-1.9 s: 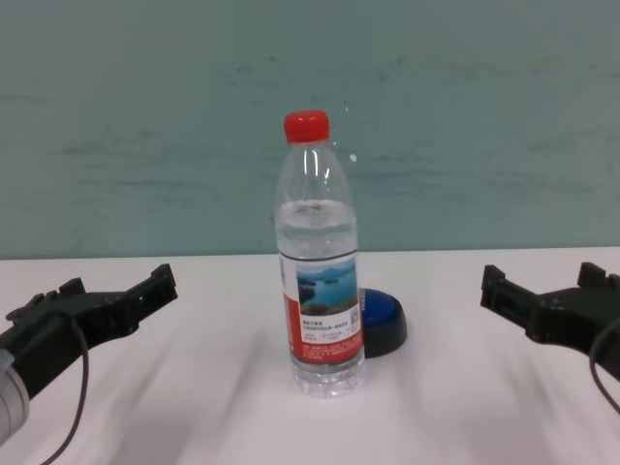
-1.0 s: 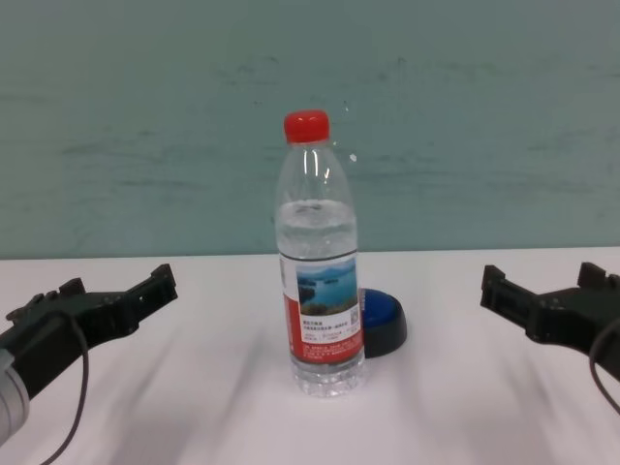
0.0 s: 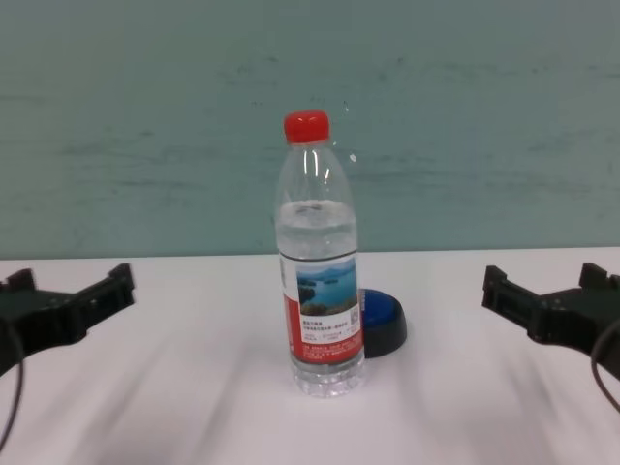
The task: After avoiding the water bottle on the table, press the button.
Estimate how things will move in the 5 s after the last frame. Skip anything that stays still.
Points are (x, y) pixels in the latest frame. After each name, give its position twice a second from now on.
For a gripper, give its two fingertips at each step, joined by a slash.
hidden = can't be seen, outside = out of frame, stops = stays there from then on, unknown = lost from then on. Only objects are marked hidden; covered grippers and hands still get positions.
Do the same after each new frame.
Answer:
robot's left gripper: (5, 250)/(102, 268) (20, 245)/(120, 281) (90, 256)/(182, 305) (143, 269)/(227, 326) (150, 254)/(232, 306) (154, 234)/(236, 280) (155, 232)/(237, 276) (144, 226)/(227, 273) (90, 204)/(175, 257) (52, 181)/(135, 239) (24, 168)/(105, 225)

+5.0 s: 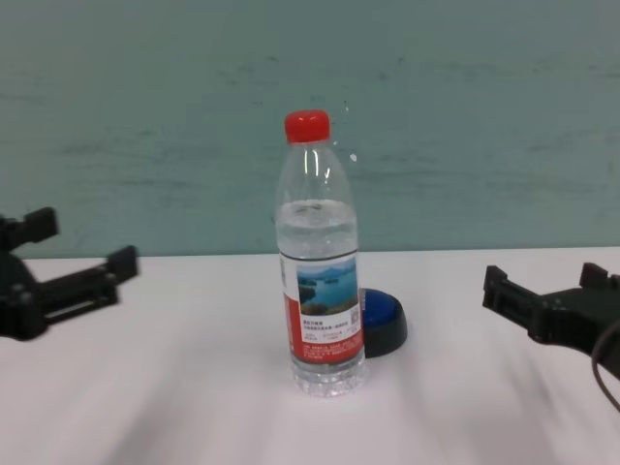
robot's left gripper: (24, 168)/(105, 225) (7, 143)/(84, 194) (60, 115)/(130, 163) (117, 104)/(182, 148) (152, 114)/(212, 156) (166, 151)/(224, 192) (173, 181)/(228, 223) (179, 188)/(232, 230) (196, 193)/(246, 234) (212, 189)/(261, 230) (213, 181)/(262, 223)

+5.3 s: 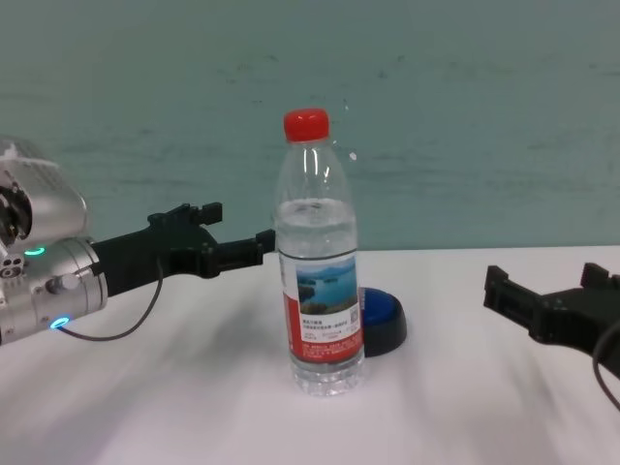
robot's left gripper: (201, 182)/(251, 224) (147, 191)/(201, 236) (100, 197)/(163, 246) (91, 193)/(167, 242) (102, 190)/(190, 238) (121, 218)/(213, 263) (121, 251)/(214, 295) (111, 262)/(204, 305) (115, 266)/(208, 310) stops
robot's right gripper: (479, 284)/(568, 282) (479, 284)/(568, 282) (479, 284)/(568, 282) (479, 284)/(568, 282) (479, 284)/(568, 282) (479, 284)/(568, 282) (479, 284)/(568, 282) (479, 284)/(568, 282) (479, 284)/(568, 282) (479, 284)/(568, 281) (477, 263)/(565, 259)

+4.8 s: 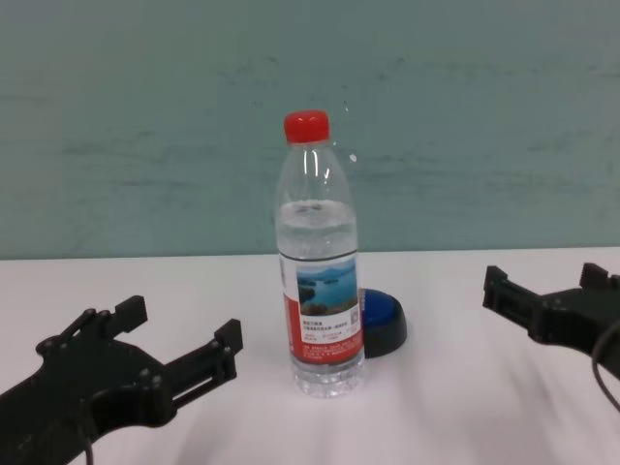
robot's right gripper: (478, 274)/(567, 270) (471, 245)/(558, 237) (458, 235)/(542, 220) (467, 254)/(548, 231) (489, 298)/(565, 268) (504, 323)/(579, 290) (535, 320)/(613, 289) (559, 321)/outside (556, 322)/outside (539, 292)/(614, 266) (506, 261)/(578, 237)

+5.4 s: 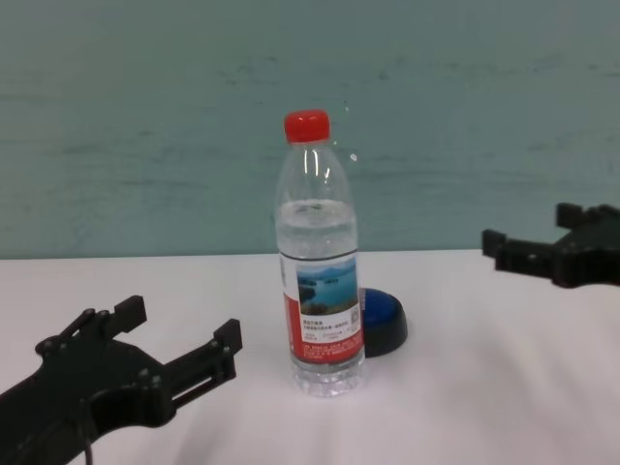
robot's right gripper: (475, 254)/(541, 229) (445, 255)/(506, 229) (422, 260)/(481, 233) (408, 273)/(467, 246) (406, 290)/(465, 264) (401, 283)/(460, 258) (395, 265)/(453, 242) (389, 263)/(446, 242) (376, 273)/(432, 251) (369, 291)/(425, 267) (370, 305)/(425, 281)

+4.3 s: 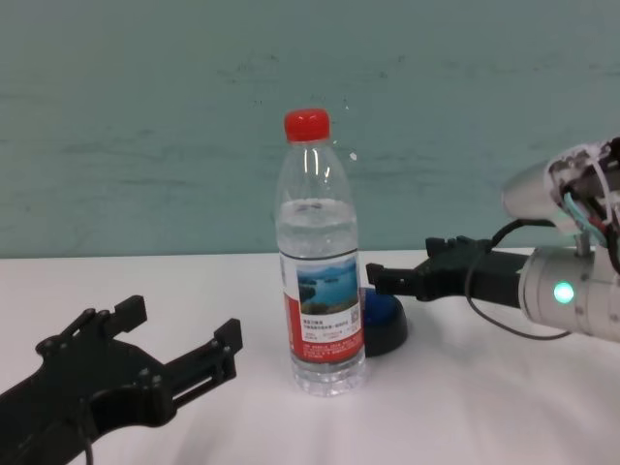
robot's right gripper: (370, 283)/(426, 260) (370, 302)/(425, 278) (370, 294)/(426, 271) (379, 263)/(436, 240) (409, 245)/(467, 224) (474, 223)/(535, 205) (530, 212)/(596, 195) (520, 232)/(587, 211) (485, 274)/(553, 246) (459, 306)/(526, 270) (449, 325)/(513, 286)

